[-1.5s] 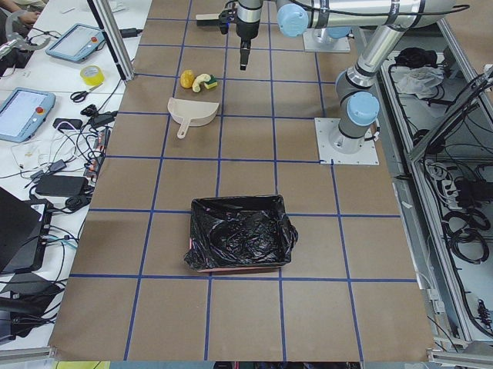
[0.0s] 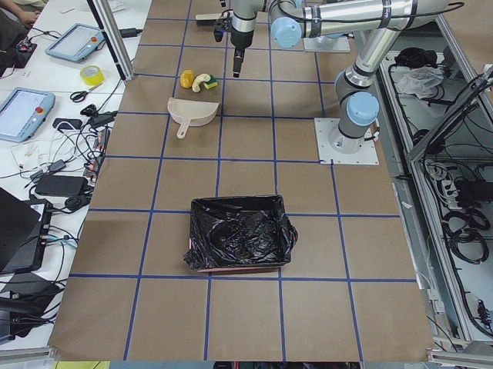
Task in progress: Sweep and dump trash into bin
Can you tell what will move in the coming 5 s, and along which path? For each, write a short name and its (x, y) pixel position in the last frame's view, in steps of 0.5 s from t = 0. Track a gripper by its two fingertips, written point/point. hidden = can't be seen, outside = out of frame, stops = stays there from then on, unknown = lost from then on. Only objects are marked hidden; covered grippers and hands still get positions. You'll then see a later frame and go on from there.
hand brush with black bristles: (214, 19) (214, 19) (214, 19) (214, 19) (214, 19) (214, 19) (215, 20) (213, 22) (209, 28) (205, 33) (203, 40)
robot's left gripper: (237, 77)/(240, 62) (210, 78)/(223, 67) (190, 102)/(211, 97) (176, 119)/(198, 118) (175, 124)/(195, 123) (178, 128)/(198, 127) (180, 131)/(198, 130) (185, 131)/(192, 131) stops
robot's right gripper: (224, 5)/outside (227, 13)/(223, 3) (232, 15)/(228, 6) (236, 18)/(232, 9) (237, 17)/(234, 12) (238, 17)/(236, 13) (238, 16)/(236, 14) (237, 15)/(236, 12) (233, 18)/(232, 15) (227, 28)/(227, 24) (228, 42)/(229, 38)

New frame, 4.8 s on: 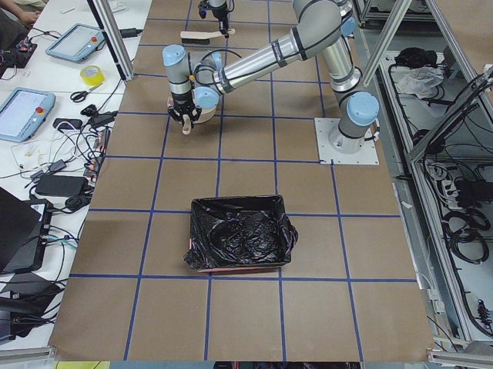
hand brush with black bristles: (202, 37) (205, 46) (209, 55) (212, 62) hidden hidden hidden hidden hidden hidden hidden
robot's right gripper: (226, 37)/(227, 33) (233, 52)/(234, 48) (237, 61)/(238, 58) (239, 67)/(241, 64) (240, 73)/(241, 69) (239, 77)/(240, 74) (236, 82)/(237, 78) (238, 90)/(239, 87) (239, 95)/(240, 92) (237, 91)/(238, 88) (231, 74)/(233, 71)

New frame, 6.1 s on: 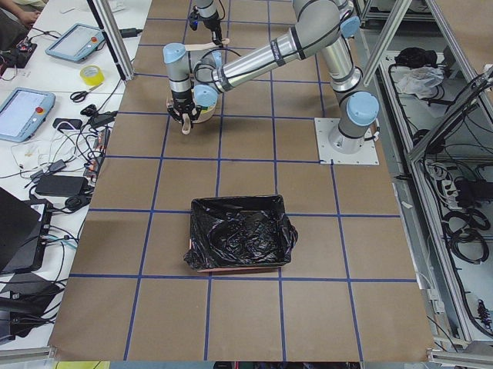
hand brush with black bristles: (199, 49) hidden hidden hidden hidden hidden hidden (203, 97) hidden hidden hidden
yellow toy potato: hidden hidden hidden hidden hidden (175, 93) (174, 98) (175, 103) stops
robot's right gripper: (222, 48)/(222, 44) (224, 61)/(224, 57) (226, 70)/(227, 66) (229, 81)/(230, 77) (229, 86)/(229, 82) (226, 89)/(227, 85) (224, 94)/(225, 90) (223, 99)/(224, 96) (228, 100)/(229, 97) (227, 76)/(228, 73) (220, 43)/(221, 39)

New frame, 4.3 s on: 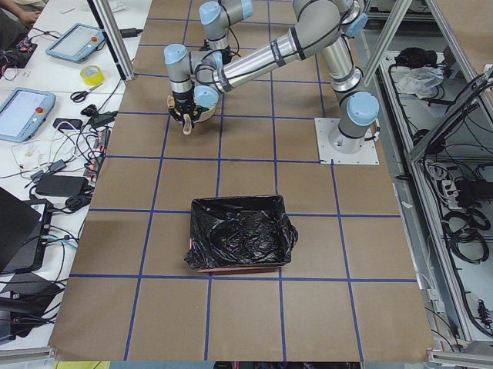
beige dustpan: (191, 111) (189, 109) (188, 108) (191, 113) (194, 118) (206, 138) (224, 168) (231, 190) (231, 208) (232, 225) (229, 236)
hand brush with black bristles: hidden hidden (196, 24) (202, 19) (208, 13) (212, 12) (213, 15) stops
yellow toy potato: (176, 105) (174, 105) (172, 104) hidden hidden hidden hidden hidden hidden (216, 218) (218, 216)
pale toy croissant: hidden hidden hidden hidden (199, 115) (207, 132) (222, 162) (226, 185) (225, 204) (224, 222) (222, 232)
green and yellow sponge: hidden hidden hidden hidden (209, 120) (218, 138) (235, 168) (239, 193) (237, 214) (234, 235) (231, 245)
robot's left gripper: (185, 128)/(193, 128) (185, 127)/(192, 127) (183, 131)/(191, 131) (183, 137)/(191, 137) (188, 143)/(196, 143) (196, 165)/(205, 165) (206, 199)/(216, 201) (202, 232)/(211, 237) (192, 246)/(200, 253) (186, 246)/(193, 254) (179, 243)/(184, 251)
robot's right gripper: (230, 89)/(231, 85) (222, 58)/(223, 55) (222, 21)/(222, 18) (230, 5)/(230, 2) (232, 8)/(233, 5) (234, 12)/(235, 9) (235, 13)/(236, 11) stops

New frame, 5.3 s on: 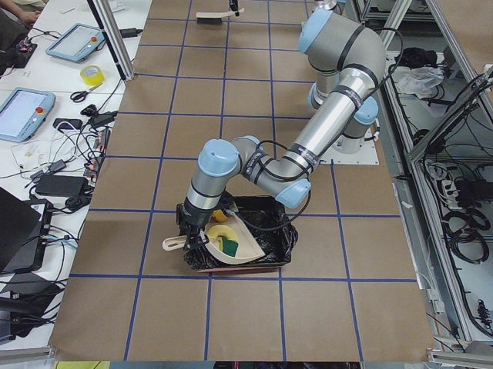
beige dustpan: (227, 239) (228, 240) (230, 237) (232, 233) (234, 229) (235, 225) (246, 224) (251, 224) (254, 224) (257, 223) (256, 219)
yellow toy potato: (220, 214) (223, 214) (240, 213) (259, 212) (265, 211) stops
pale toy croissant: (220, 234) (221, 234) (235, 227) (250, 221) stops
green and yellow sponge: (229, 247) (229, 247) (235, 239) (242, 230) (245, 225) (246, 222) (253, 217) (254, 228) (256, 240) (257, 250) (257, 250)
robot's left gripper: (181, 241)/(186, 249) (183, 236)/(187, 245) (189, 226)/(193, 235) (193, 219)/(197, 228) (192, 214)/(195, 222) (200, 203)/(205, 210) (212, 201)/(218, 207) (221, 199)/(227, 205) (224, 199)/(230, 205) stops
robot's right gripper: (237, 16)/(237, 14) (237, 17)/(237, 13) (237, 17)/(237, 11) (234, 13)/(235, 6) outside outside outside outside outside stops

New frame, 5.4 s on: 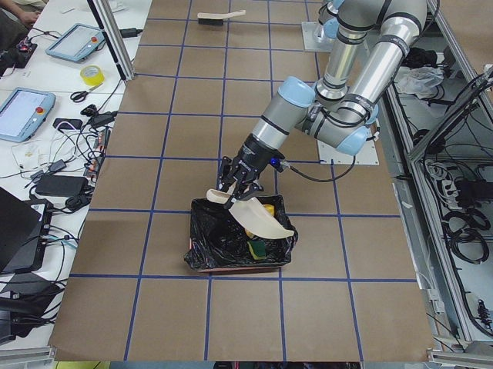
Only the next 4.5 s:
beige dustpan: (255, 215) (249, 185) (240, 158) (232, 130) (225, 112) (219, 109) (209, 110) (201, 112) (196, 115) (193, 117)
robot's left gripper: (218, 201)/(225, 209) (215, 187)/(223, 194) (208, 169)/(216, 175) (205, 147)/(212, 153) (204, 136)/(213, 139) (210, 143)/(219, 144) (208, 141)/(216, 141) (194, 136)/(202, 136) (190, 135)/(197, 135) (186, 136)/(194, 137)

